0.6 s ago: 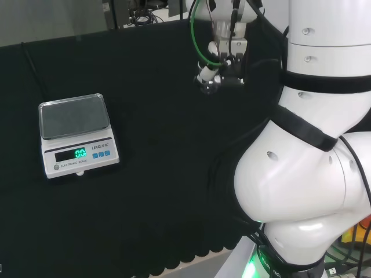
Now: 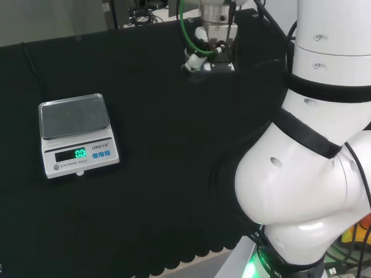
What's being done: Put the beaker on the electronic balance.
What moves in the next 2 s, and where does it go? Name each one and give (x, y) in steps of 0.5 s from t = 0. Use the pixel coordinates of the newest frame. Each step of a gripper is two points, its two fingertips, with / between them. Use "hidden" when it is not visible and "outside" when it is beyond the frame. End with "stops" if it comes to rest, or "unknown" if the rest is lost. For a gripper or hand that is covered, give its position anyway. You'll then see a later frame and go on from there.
clear glass beaker: (195, 68) (149, 72) (127, 83) (105, 93) (82, 104)
robot gripper: (187, 71)/(195, 58) (141, 76)/(148, 63) (120, 88)/(125, 73) (98, 100)/(102, 84) (77, 111)/(79, 95)

